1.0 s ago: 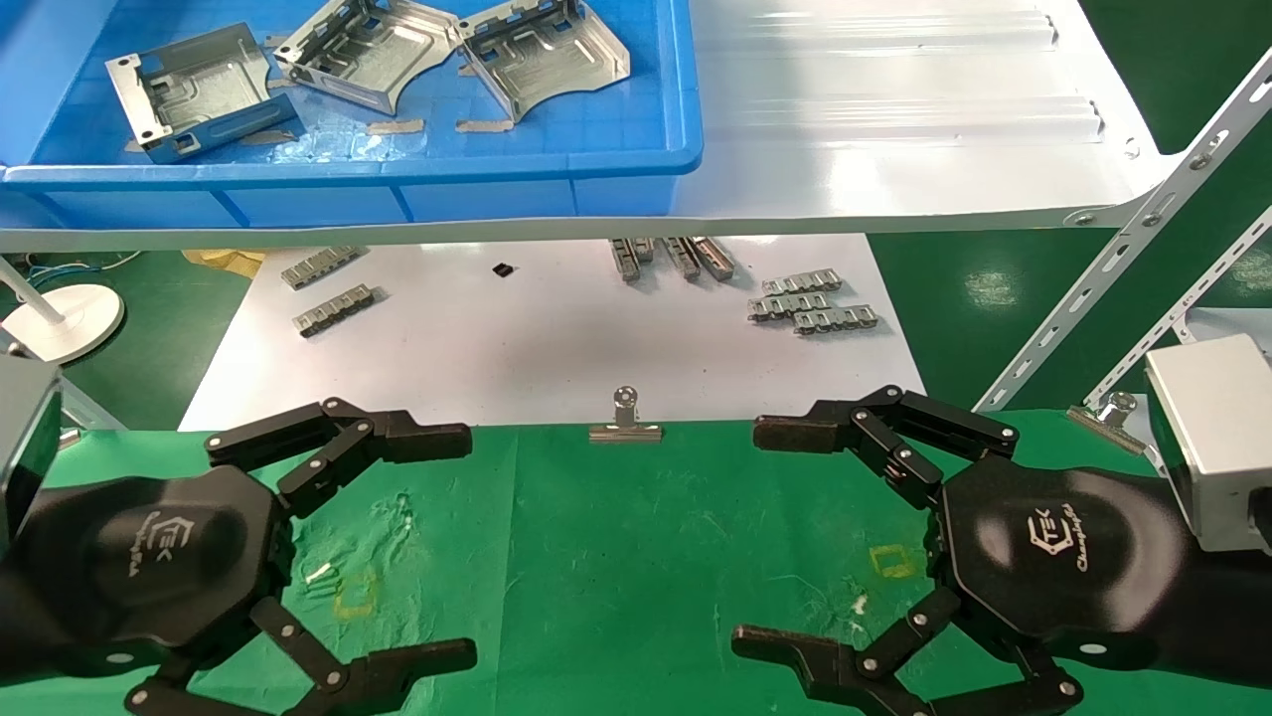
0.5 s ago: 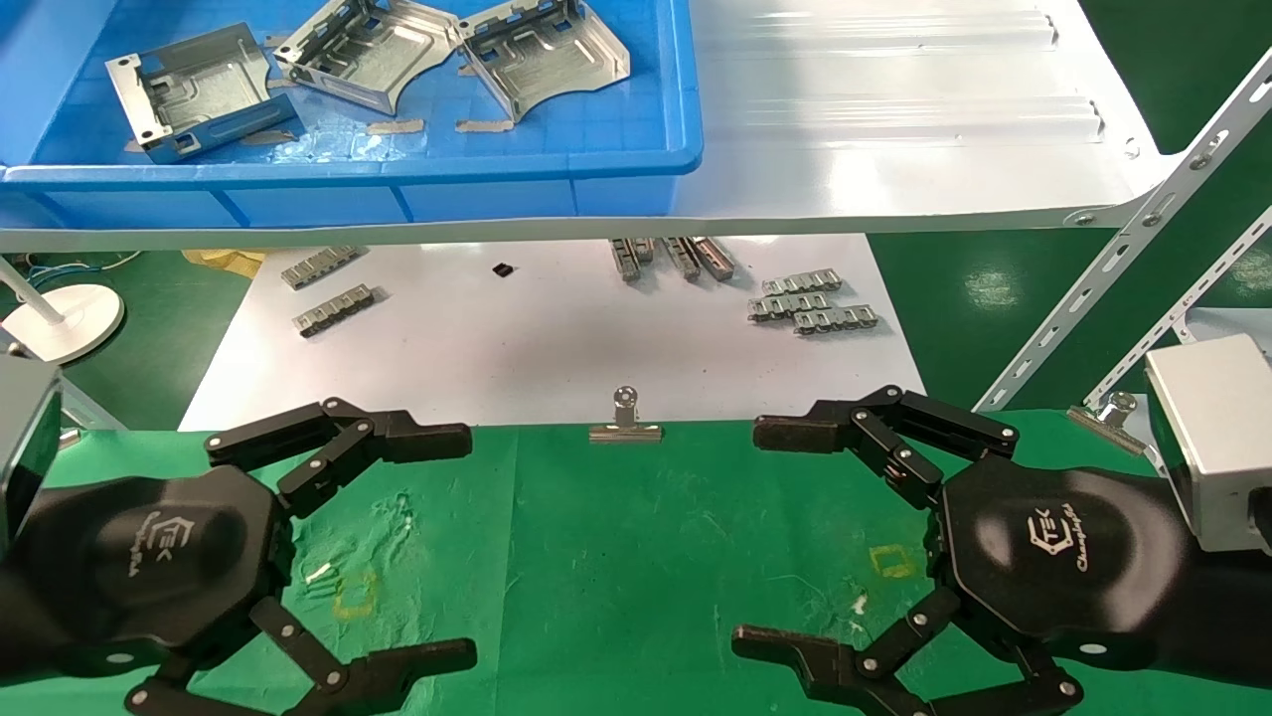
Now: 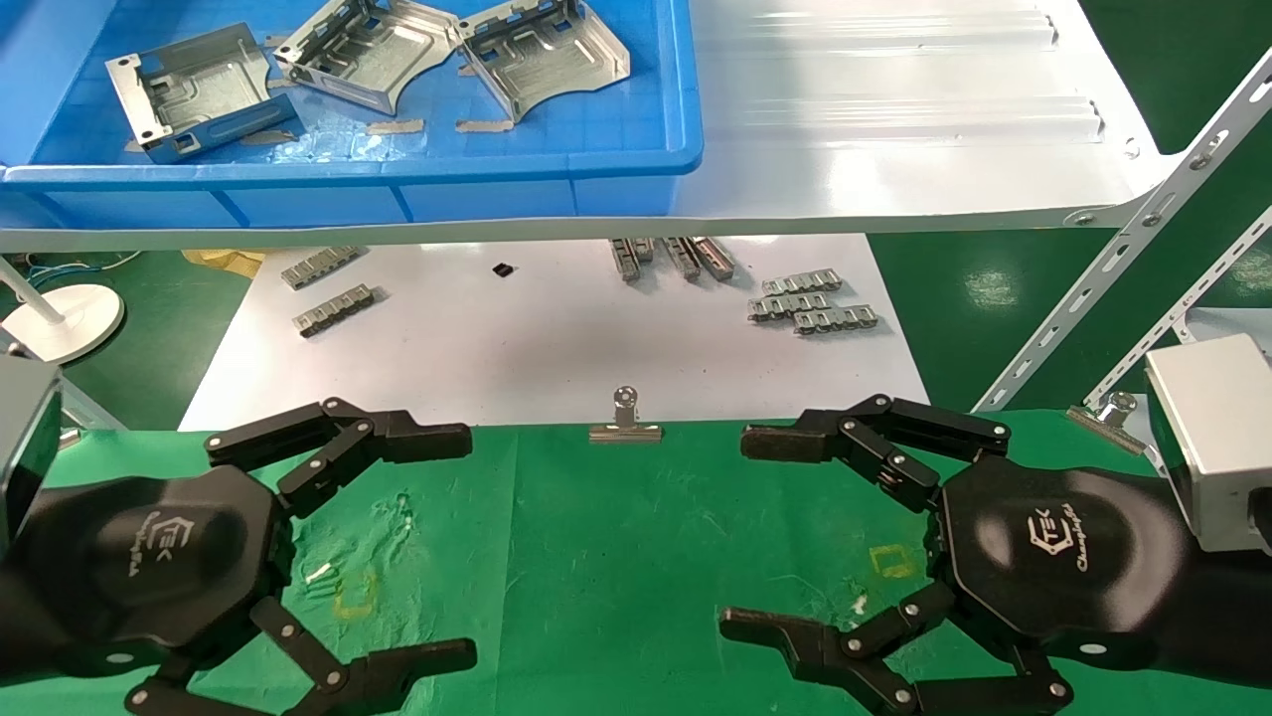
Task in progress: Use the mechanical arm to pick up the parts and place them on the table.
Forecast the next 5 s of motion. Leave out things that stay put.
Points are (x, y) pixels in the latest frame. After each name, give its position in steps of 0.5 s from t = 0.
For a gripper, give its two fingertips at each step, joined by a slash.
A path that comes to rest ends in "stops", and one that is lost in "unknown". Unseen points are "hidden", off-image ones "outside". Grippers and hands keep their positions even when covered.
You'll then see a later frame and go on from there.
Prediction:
stamped metal bracket: (370, 48) (370, 48) (370, 48) (370, 48) (370, 48) (370, 48) (370, 48) (372, 48) (375, 48) (372, 30) (366, 0)
stamped metal bracket: (543, 54) (543, 54) (543, 54) (543, 54) (543, 54) (543, 54) (543, 54) (543, 54) (543, 54) (549, 62) (559, 76)
robot's left gripper: (469, 626)/(465, 450) (469, 626)/(465, 450) (469, 626)/(465, 450) (469, 626)/(465, 450) (456, 561)/(445, 391) (422, 65)/outside (400, 14)/outside (371, 25)/outside (358, 28)/(312, 0) (342, 10)/outside outside
robot's right gripper: (739, 633)/(745, 444) (719, 590)/(725, 473) (711, 546)/(713, 509) (710, 532)/(711, 522) (710, 532)/(711, 522) (710, 532)/(711, 522) (710, 532)/(711, 522) (710, 540)/(712, 514) (716, 577)/(721, 483) (734, 624)/(740, 450) (747, 645)/(752, 438)

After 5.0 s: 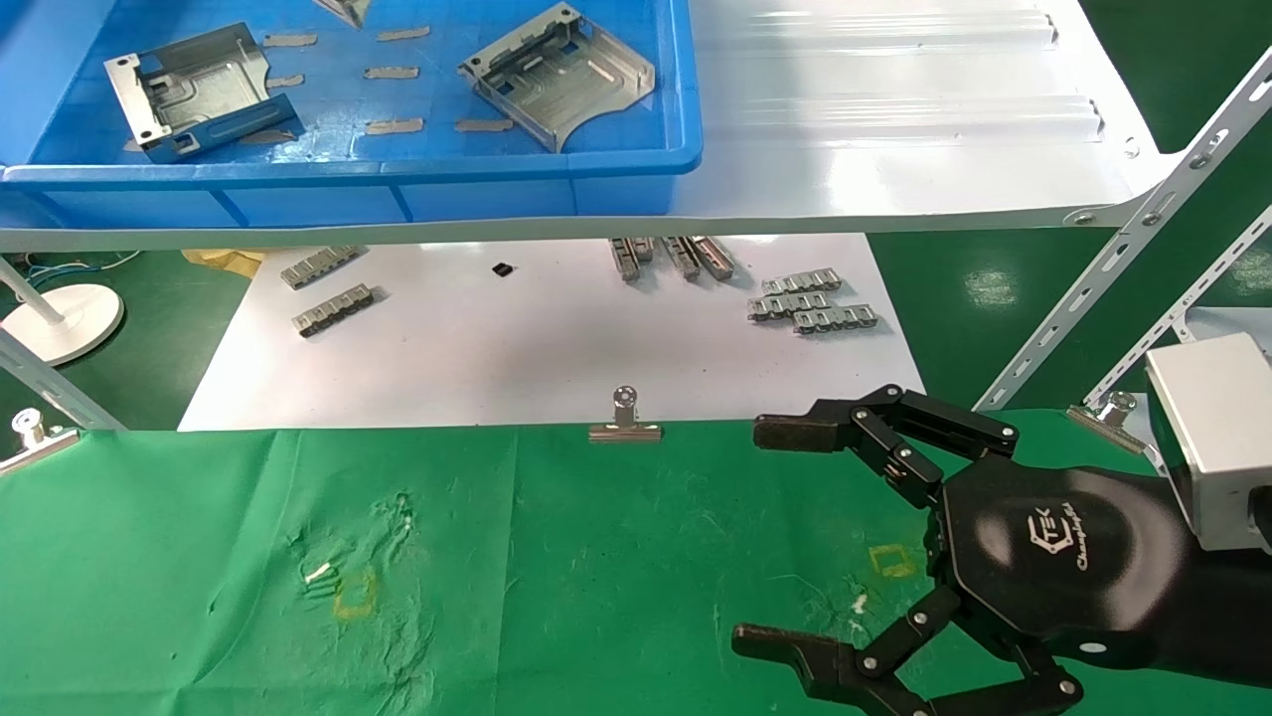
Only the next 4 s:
stamped metal bracket: (366, 0) (435, 50) (403, 491) (362, 582) (352, 585) stops
robot's left gripper: outside (411, 7)/outside (415, 388)/(416, 371) (371, 519)/(373, 504) (357, 524)/(358, 509) (369, 478)/(368, 440) (366, 460)/(357, 385) (400, 479)/(386, 379) (435, 496)/(419, 383)

